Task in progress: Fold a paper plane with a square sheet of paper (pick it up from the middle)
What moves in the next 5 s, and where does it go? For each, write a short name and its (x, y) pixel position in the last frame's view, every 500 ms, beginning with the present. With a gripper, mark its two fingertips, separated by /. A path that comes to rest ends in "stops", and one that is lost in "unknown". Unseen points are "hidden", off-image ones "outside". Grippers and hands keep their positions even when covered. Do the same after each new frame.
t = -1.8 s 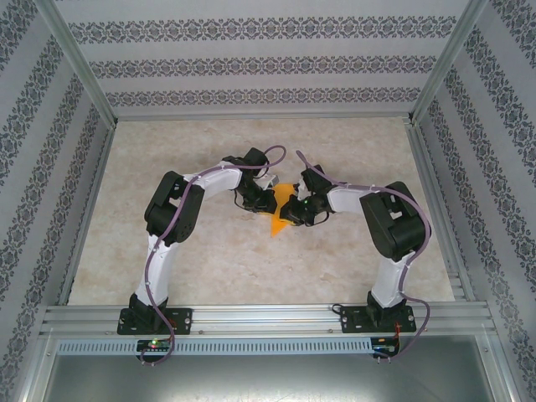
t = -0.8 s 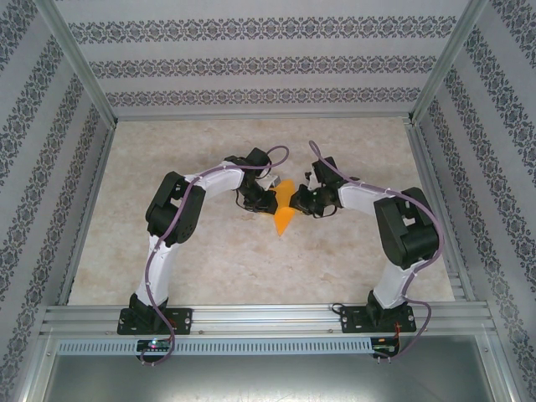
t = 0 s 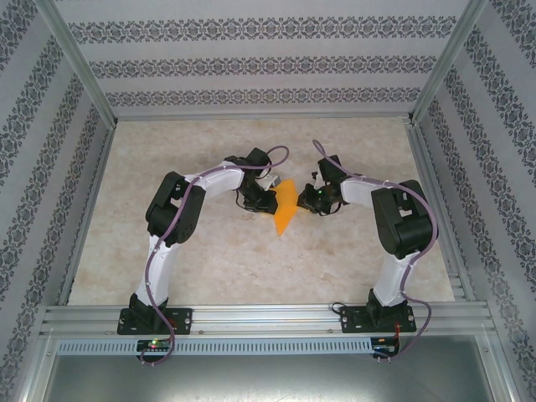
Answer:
robot's right gripper: (300, 206)/(302, 207) (296, 199)/(299, 200) (297, 202)/(300, 203) (298, 201)/(304, 204) (295, 203)/(300, 206) (294, 203)/(300, 206) (290, 205)/(295, 208) (289, 211)/(292, 212) (290, 212)/(292, 213) (283, 209)/(285, 210) (285, 210)/(289, 212)

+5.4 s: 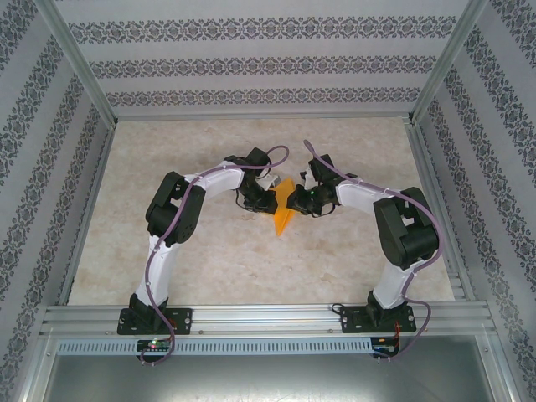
robot's left gripper: (271, 215)/(274, 215) (271, 215)/(274, 215) (271, 215)/(274, 215) (271, 215)/(274, 215) (271, 214)/(274, 214) (271, 213)/(275, 212) (273, 200)/(277, 199) (275, 205)/(277, 205) (276, 213)/(277, 212) stops
robot's right gripper: (288, 208)/(289, 208) (285, 209)/(285, 209) (282, 209)/(282, 209) stops

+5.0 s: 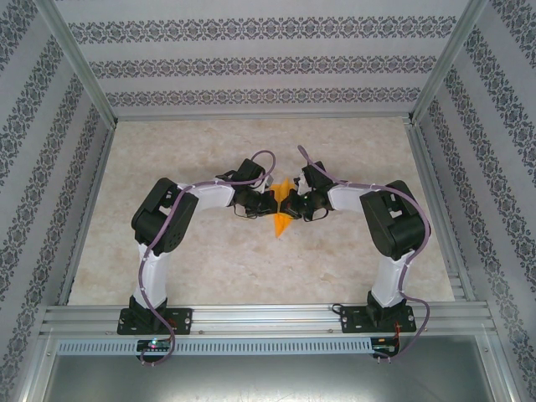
robot's left gripper: (276, 212)/(276, 212) (276, 210)/(277, 210) (273, 213)/(274, 213) (274, 213)/(274, 213) (274, 214)/(274, 214) (274, 214)/(274, 214) (273, 213)/(274, 213) (274, 213)/(274, 213) (267, 207)/(271, 206) (274, 195)/(277, 194) (278, 200)/(279, 199)

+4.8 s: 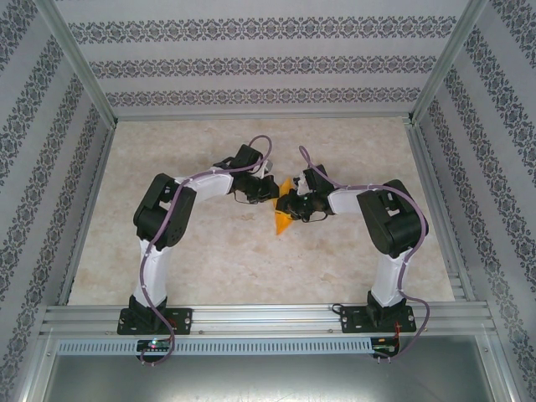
robot's left gripper: (278, 198)/(279, 197) (277, 202)/(279, 202) (279, 204)/(280, 204) (280, 204)/(281, 204) stops
robot's right gripper: (275, 210)/(279, 212) (278, 212)/(279, 213) (279, 213)/(280, 214) (284, 204)/(287, 206) (287, 188)/(289, 190) (290, 194)/(292, 196) (292, 196)/(294, 197) (291, 196)/(293, 198) (283, 221)/(284, 221) stops

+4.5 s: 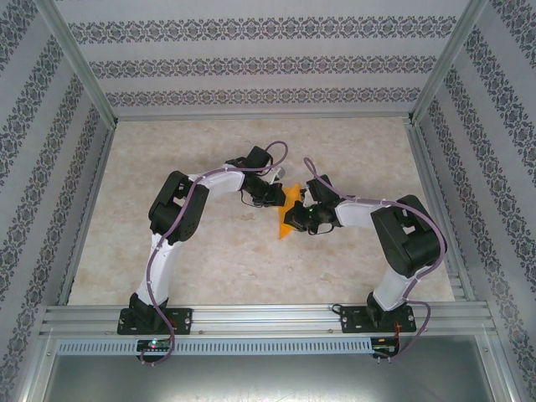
robot's right gripper: (284, 223)/(285, 224) (282, 224)/(283, 224) (280, 224)/(281, 225) (280, 222)/(282, 223) (281, 228)/(282, 228) (279, 229)/(280, 230) stops

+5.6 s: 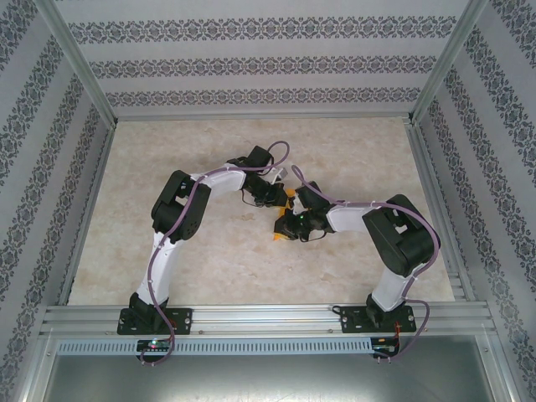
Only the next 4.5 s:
robot's left gripper: (285, 208)/(286, 208) (285, 208)/(286, 207) (285, 208)/(286, 208) (285, 208)/(286, 208) (285, 208)/(286, 208) (285, 208)/(286, 208) (285, 206)/(287, 206) (278, 209)/(282, 208) (283, 220)/(285, 220) (282, 226)/(284, 226)
robot's right gripper: (274, 232)/(276, 233) (274, 234)/(276, 235) (271, 235)/(273, 236) (278, 222)/(280, 224) (290, 211)/(292, 212) stops

